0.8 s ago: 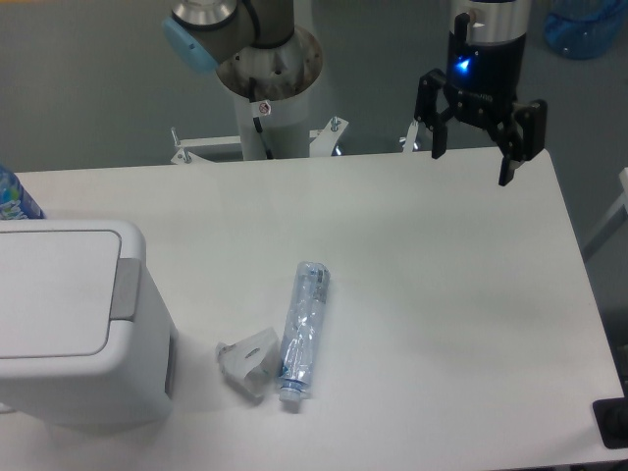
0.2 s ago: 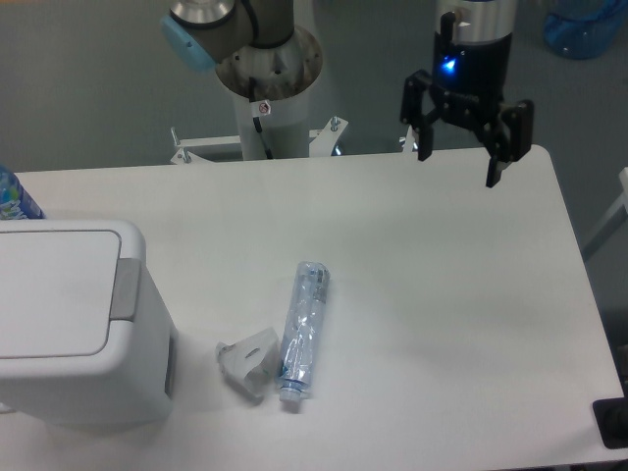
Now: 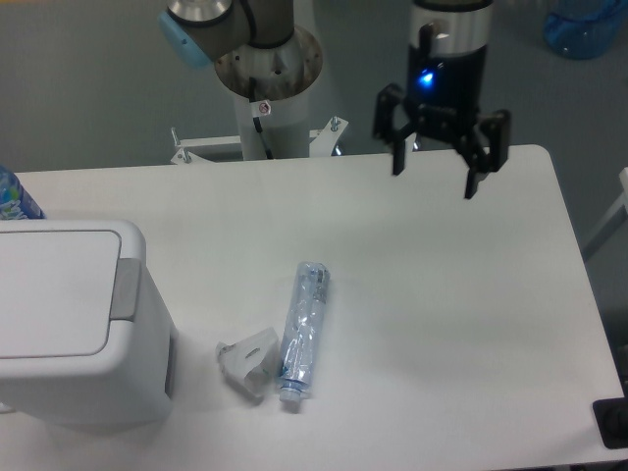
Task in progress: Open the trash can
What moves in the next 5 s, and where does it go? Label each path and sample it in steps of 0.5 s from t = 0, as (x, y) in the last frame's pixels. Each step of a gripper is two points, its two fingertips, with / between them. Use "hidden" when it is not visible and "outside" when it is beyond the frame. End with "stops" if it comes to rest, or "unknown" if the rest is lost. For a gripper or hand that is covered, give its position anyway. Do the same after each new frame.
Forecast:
gripper: (470, 214)/(403, 191) (399, 248)/(323, 232) (296, 303)/(216, 287) (219, 329)/(137, 313) (191, 336)/(111, 319) (192, 339)/(113, 321) (193, 340)/(114, 322) (194, 340)/(116, 323) (200, 340)/(124, 322) stops

